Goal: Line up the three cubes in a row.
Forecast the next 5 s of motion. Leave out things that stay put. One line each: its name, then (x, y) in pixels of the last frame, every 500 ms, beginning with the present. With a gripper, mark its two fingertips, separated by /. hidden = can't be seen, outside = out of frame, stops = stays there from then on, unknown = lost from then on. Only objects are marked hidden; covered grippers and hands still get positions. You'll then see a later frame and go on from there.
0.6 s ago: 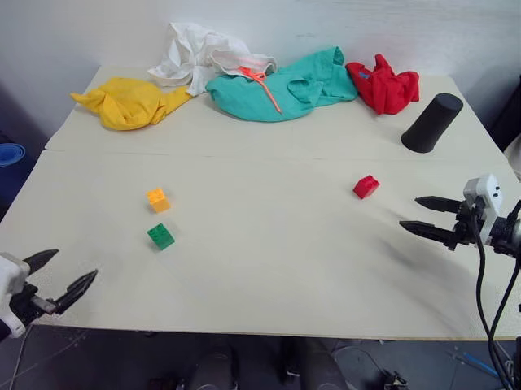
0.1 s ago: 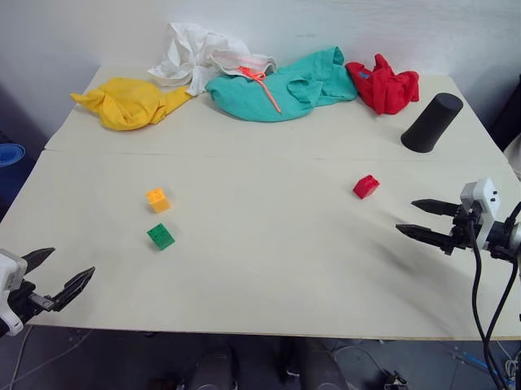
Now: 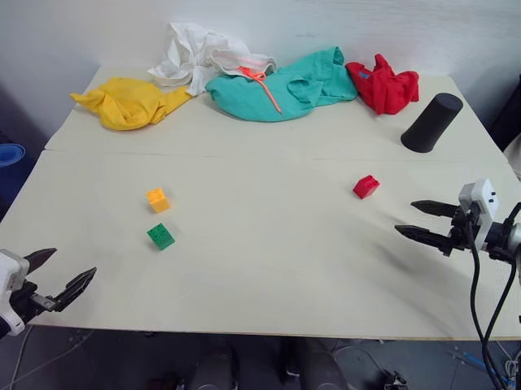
red cube: (366, 187) (362, 187) (357, 187) (346, 202) (315, 266) (309, 272) (310, 272) (308, 273) (309, 273) stops
green cube: (161, 236) (160, 237) (158, 238) (157, 238) hidden hidden (162, 235) (158, 238) (161, 237) (205, 252) (238, 265)
left gripper: (57, 249)/(96, 267) (119, 223)/(149, 251) (181, 196)/(201, 235) (234, 186)/(243, 234) (242, 228)/(240, 280) (210, 234)/(215, 279) (107, 248)/(134, 274) (138, 231)/(160, 254) (158, 228)/(175, 244) (208, 244)/(214, 261) (244, 255)/(244, 276)
right gripper: (410, 203)/(395, 227) (388, 196)/(374, 214) (366, 188)/(353, 201) (339, 197)/(330, 208) (300, 257)/(303, 280) (297, 248)/(303, 284) (309, 208)/(316, 253) (309, 203)/(316, 249) (307, 205)/(312, 253) (321, 220)/(325, 266) (336, 237)/(338, 282)

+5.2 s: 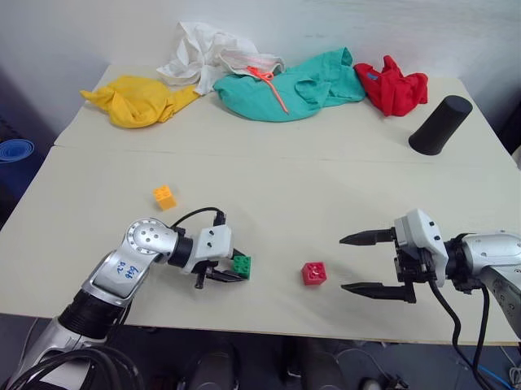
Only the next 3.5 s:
yellow cube: (164, 197) (160, 199) (163, 198) (161, 199) (158, 200) (162, 204) (171, 260) (179, 266)
left gripper: (247, 258)/(247, 279) (211, 249)/(217, 287) (122, 238)/(144, 266) (123, 201)/(144, 226) (155, 188)/(168, 208) (163, 196)/(174, 214) (177, 251)/(177, 274) (191, 258)/(186, 281)
right gripper: (339, 241)/(341, 286) (331, 231)/(334, 275) (319, 217)/(326, 260) (317, 214)/(322, 259) (319, 214)/(321, 260) (320, 216)/(322, 262) (331, 241)/(339, 290) (332, 240)/(337, 288)

